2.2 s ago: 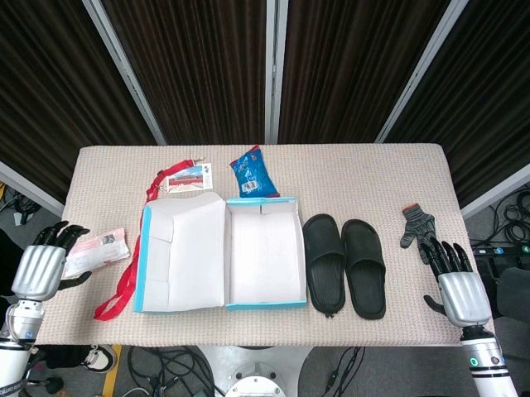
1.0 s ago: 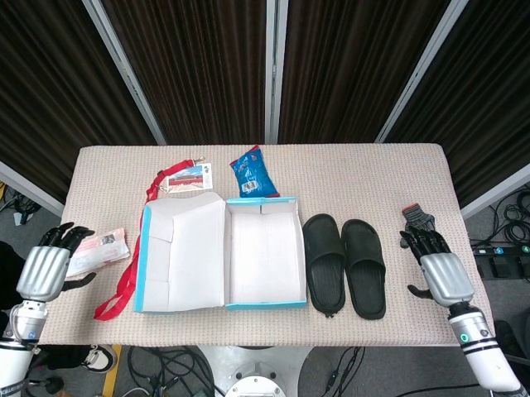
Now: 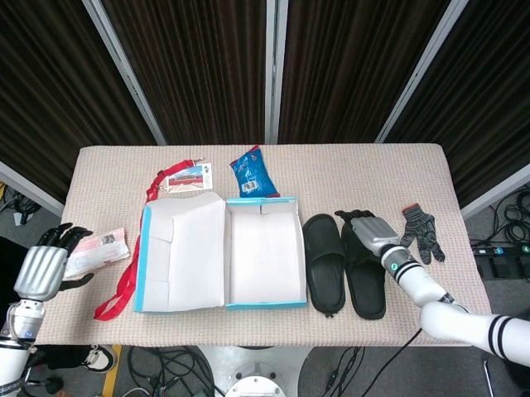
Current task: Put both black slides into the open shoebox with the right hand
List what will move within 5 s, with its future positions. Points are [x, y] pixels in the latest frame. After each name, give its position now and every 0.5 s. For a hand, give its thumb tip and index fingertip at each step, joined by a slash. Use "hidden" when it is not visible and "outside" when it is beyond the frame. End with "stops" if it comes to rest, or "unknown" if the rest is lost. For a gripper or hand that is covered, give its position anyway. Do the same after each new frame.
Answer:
black slide sandal: [324, 264] [324, 264] [324, 264] [324, 264] [324, 264] [325, 263] [330, 248] [315, 236] [274, 240] [248, 243] [240, 248]
left robot hand: [93, 274]/[93, 232] [91, 274]/[90, 232] [91, 275]/[90, 232] [91, 277]/[91, 235] [92, 278]/[92, 237] [93, 279]/[93, 237] [96, 278]/[97, 236] [97, 277]/[98, 235] [92, 276]/[91, 233] [86, 275]/[84, 232] [81, 275]/[79, 233]
right robot hand: [352, 263]/[335, 213] [344, 259]/[327, 215] [339, 258]/[320, 216] [334, 257]/[316, 219] [334, 256]/[316, 221] [335, 255]/[320, 219] [342, 243]/[326, 202] [334, 232]/[314, 186] [294, 236]/[275, 191] [266, 239]/[249, 198] [257, 242]/[241, 204]

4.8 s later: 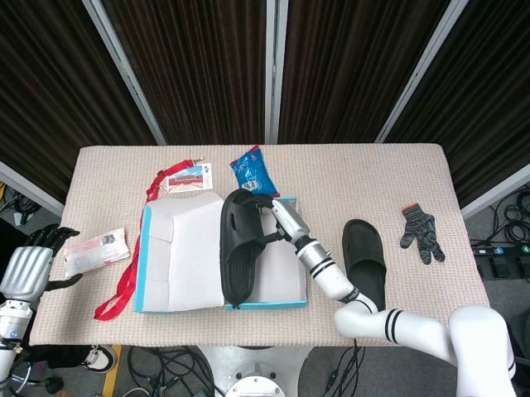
black slide sandal: [241, 246] [238, 251] [238, 249] [240, 253] [244, 259] stops
right robot hand: [258, 241]/[243, 202] [254, 245]/[238, 208] [255, 244]/[240, 208] [256, 248]/[240, 214] [260, 252]/[243, 218] [258, 256]/[244, 207] [270, 248]/[256, 191] [323, 239]/[311, 180] [381, 254]/[368, 198] [385, 265]/[371, 217] [373, 267]/[358, 223]

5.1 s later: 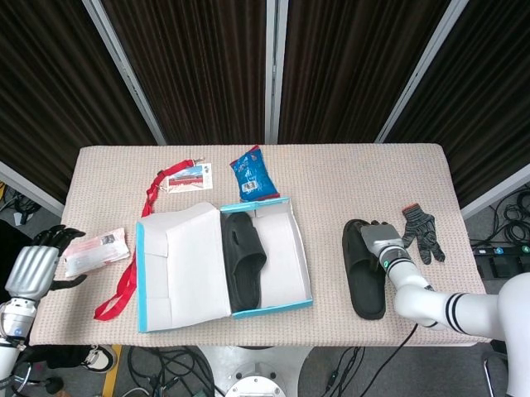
black slide sandal: [364, 269] [364, 269] [365, 269] [360, 256] [341, 232] [306, 239] [289, 250] [283, 253] stops
right robot hand: [371, 267]/[355, 224] [369, 265]/[354, 226] [369, 264]/[355, 226] [370, 251]/[352, 213] [353, 232]/[338, 189] [326, 237]/[308, 192] [308, 245]/[289, 204] [301, 246]/[280, 207] stops

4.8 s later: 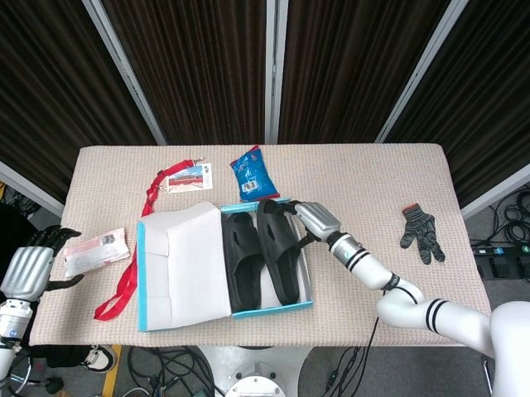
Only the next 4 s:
black slide sandal: [279, 251] [283, 256] [283, 258] [283, 258] [283, 258] [288, 261] stops
right robot hand: [296, 246]/[276, 208] [301, 251]/[281, 213] [301, 256]/[280, 208] [295, 253]/[272, 195] [281, 263]/[254, 213] [281, 266]/[257, 224] [285, 262]/[260, 214] [321, 254]/[298, 203] [372, 246]/[353, 198]

